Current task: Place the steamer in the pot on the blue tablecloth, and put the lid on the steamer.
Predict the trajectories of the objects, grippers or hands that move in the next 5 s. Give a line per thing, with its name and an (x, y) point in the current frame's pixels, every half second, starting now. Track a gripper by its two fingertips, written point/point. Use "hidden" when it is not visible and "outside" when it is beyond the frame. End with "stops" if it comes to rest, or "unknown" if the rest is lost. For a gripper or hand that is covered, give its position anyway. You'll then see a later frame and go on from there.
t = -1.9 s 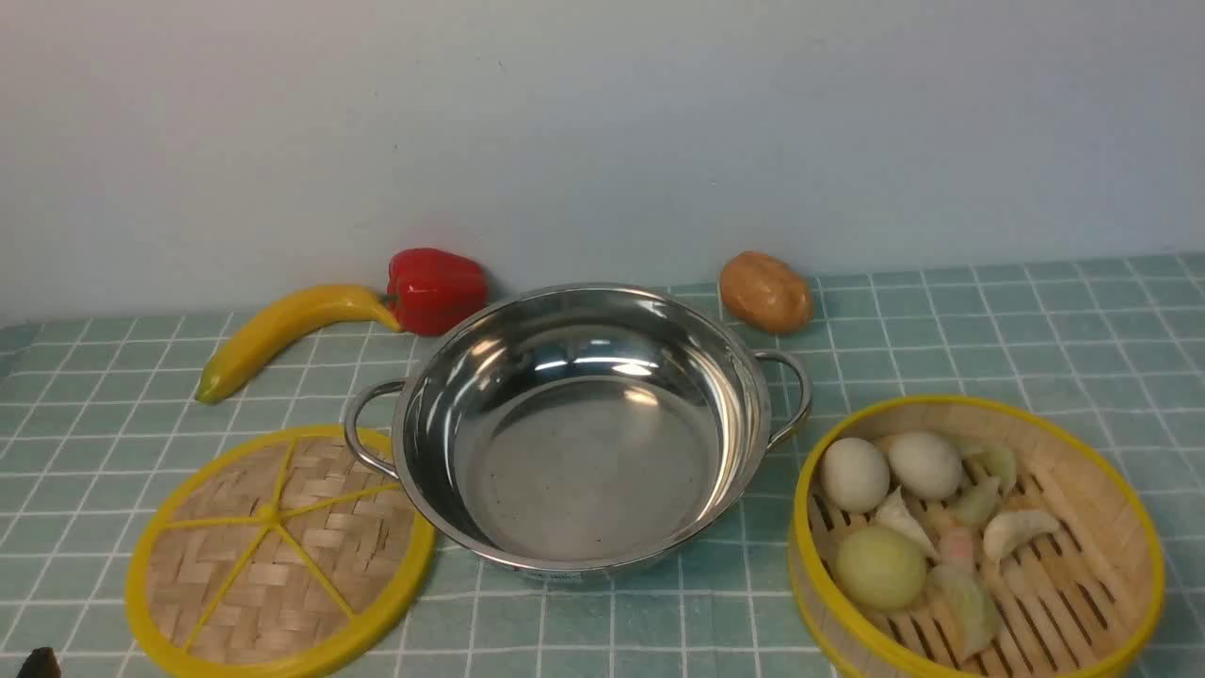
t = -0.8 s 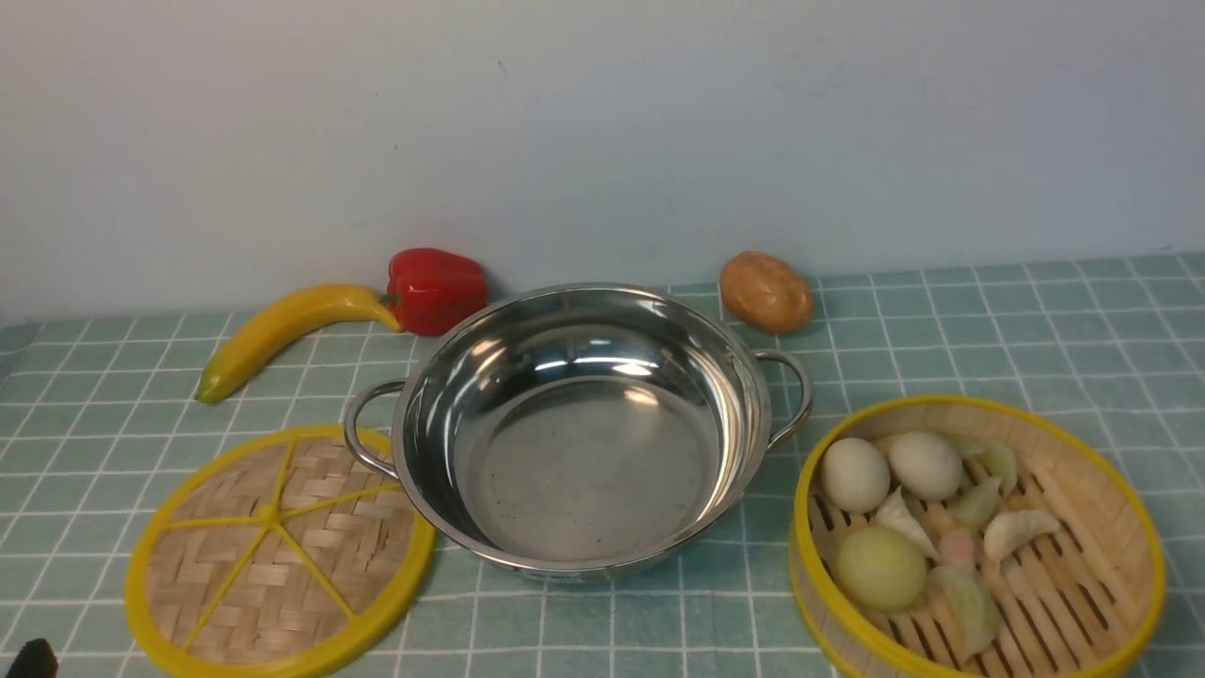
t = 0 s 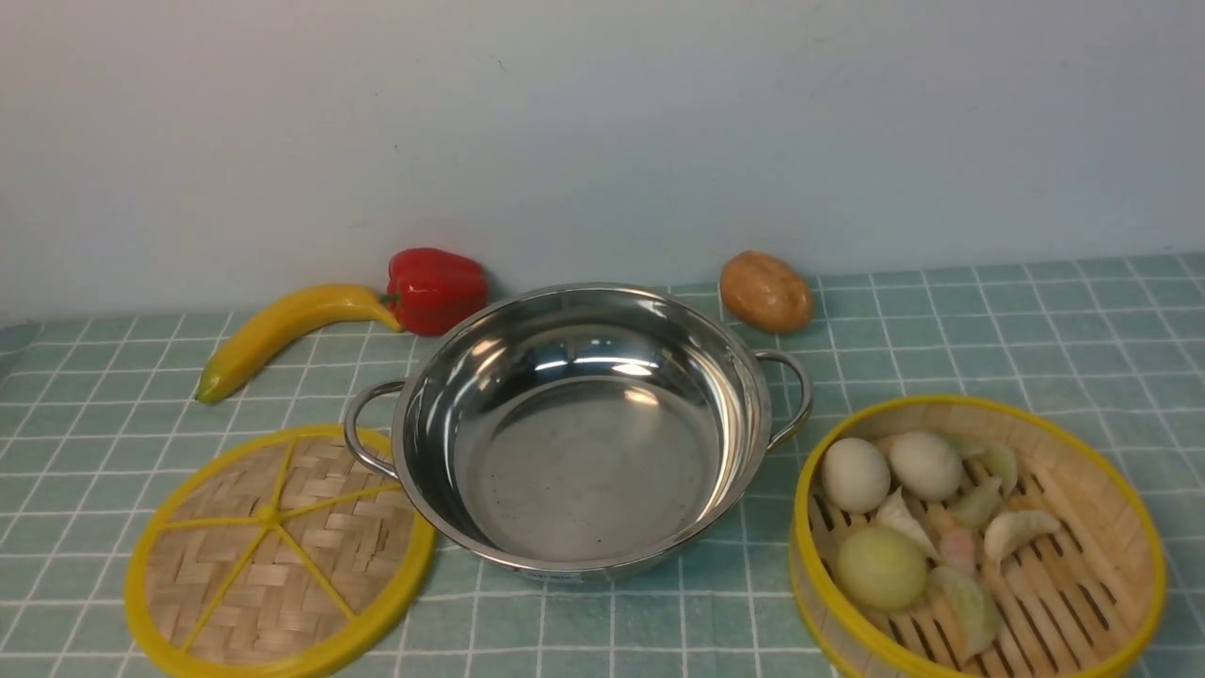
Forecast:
yellow-rimmed bamboo steamer with food: (977, 546) (977, 546) (977, 546) (977, 546) (977, 546) (977, 546) (1027, 514) (832, 348) (610, 347) (584, 406) (579, 423)
robot's left gripper: outside outside outside/(22, 511) (64, 554)/(115, 549) (77, 534)/(128, 527) (79, 527)/(129, 521) (79, 526)/(130, 520) (80, 524)/(130, 518) (80, 524)/(130, 518) (80, 524)/(130, 518) (99, 511)/(148, 504)
robot's right gripper: outside outside outside (1168, 475)/outside (1153, 527)/(1195, 533) (1128, 558)/(1168, 566) (1192, 591)/(1203, 593) (1066, 293)/(1077, 293) (701, 293)/(710, 292) (708, 367)/(716, 365) (682, 375)/(703, 371)

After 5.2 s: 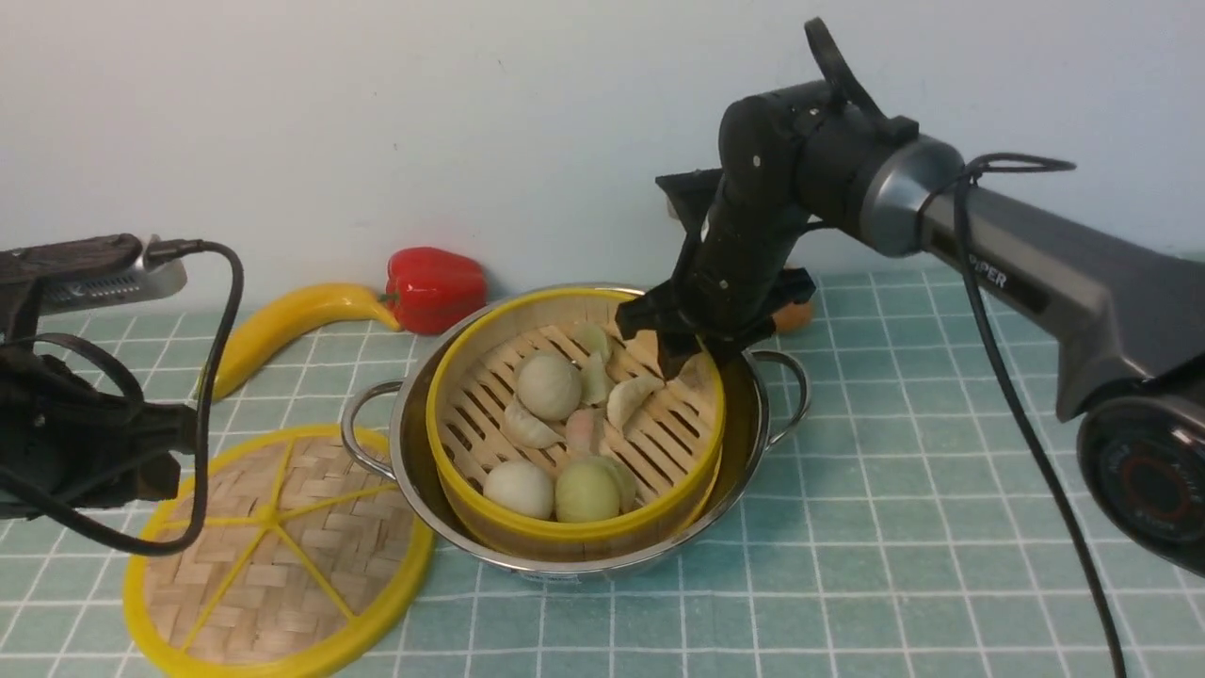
woven bamboo lid with yellow spokes: (281, 550) (281, 550) (281, 550) (227, 514) (238, 392) (520, 374) (559, 382) (572, 394) (576, 402) stops
robot's left gripper: (126, 490)/(172, 483) (183, 482)/(224, 474) (256, 499)/(291, 492) (261, 511)/(280, 508) (161, 258)/(186, 260) (528, 354)/(546, 363) (563, 332)/(581, 341) (569, 352)/(587, 361) (578, 364)/(595, 373) stops
robot's right gripper: (664, 372)/(706, 365) (659, 111)/(731, 108) outside outside outside outside outside stops

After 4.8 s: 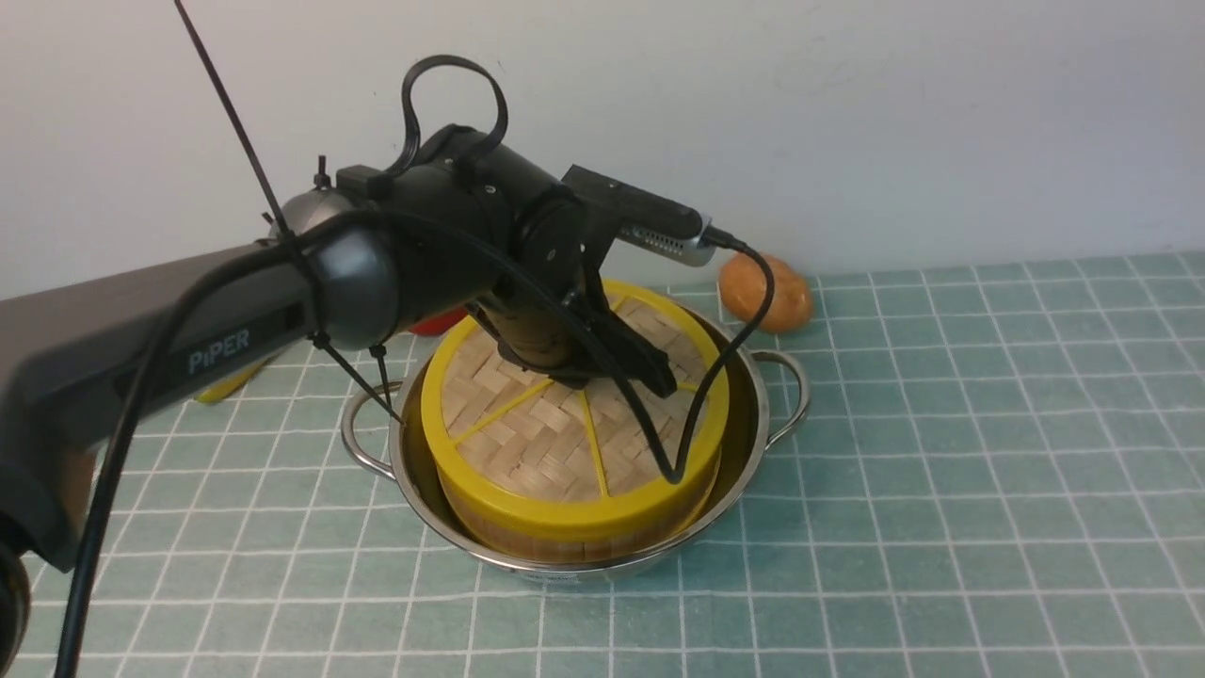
robot's left gripper: (573, 363)/(591, 371) (573, 365)/(591, 372) (521, 259)/(600, 290) outside (110, 407)/(110, 407) (116, 420)/(119, 421) outside outside/(1, 668) outside/(5, 660) stops

